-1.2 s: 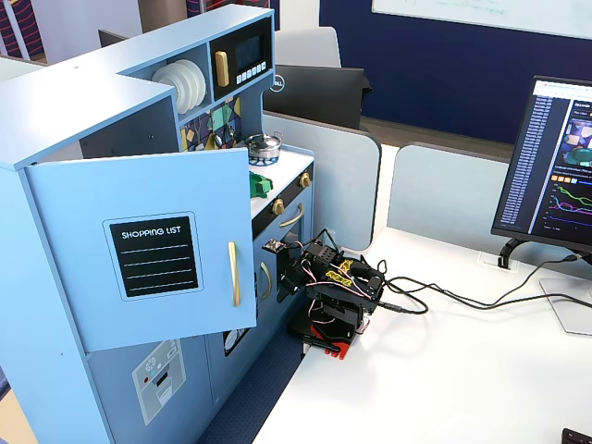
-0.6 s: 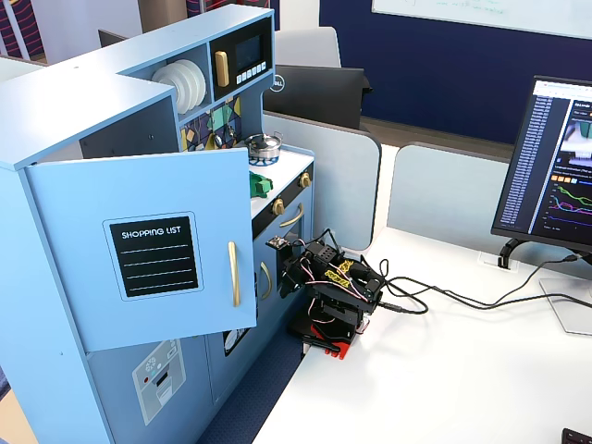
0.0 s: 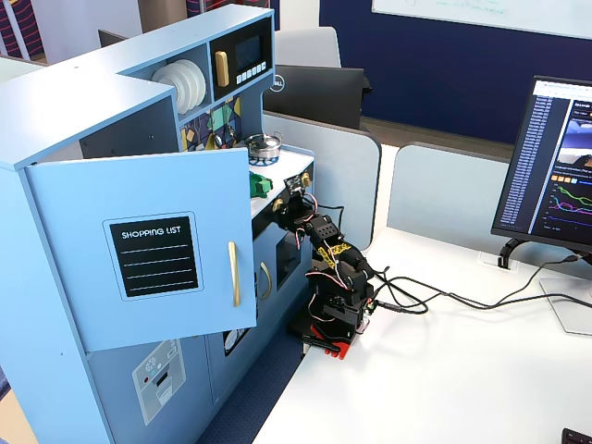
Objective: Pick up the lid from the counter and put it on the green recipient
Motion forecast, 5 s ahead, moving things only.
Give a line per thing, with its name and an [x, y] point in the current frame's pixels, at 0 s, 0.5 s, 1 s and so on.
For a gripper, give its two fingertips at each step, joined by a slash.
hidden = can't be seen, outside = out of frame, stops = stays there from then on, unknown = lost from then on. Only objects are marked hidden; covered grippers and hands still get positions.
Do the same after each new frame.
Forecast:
green lid: [250, 183] [250, 183] [250, 183] [250, 183] [247, 182] [239, 165] [227, 146] [206, 154] hidden hidden hidden
black robot gripper: [263, 214]/[259, 216] [261, 202]/[255, 206] [260, 191]/[251, 196] [255, 183]/[245, 192] [251, 184]/[244, 191] [247, 167]/[241, 173] [239, 148]/[234, 154] [221, 155]/[215, 161] [215, 164]/[209, 170] [213, 172]/[207, 177] [212, 175]/[206, 181]

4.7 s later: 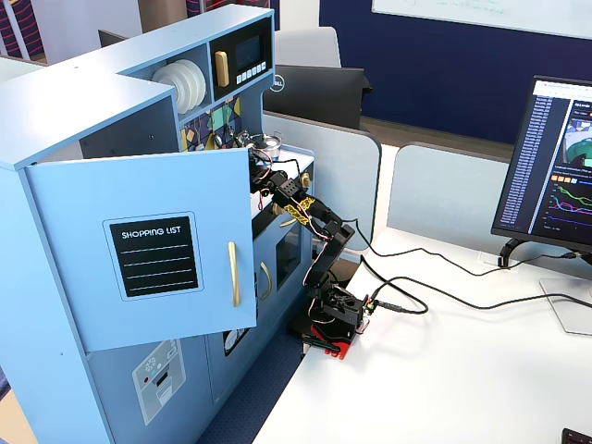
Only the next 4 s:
black robot gripper: [212, 175]/[206, 180] [213, 176]/[205, 182] [216, 170]/[205, 180] [217, 167]/[207, 176] [224, 152]/[215, 160] [241, 212]/[236, 217] [269, 279]/[265, 281] [281, 302]/[278, 302] [281, 302]/[278, 302]

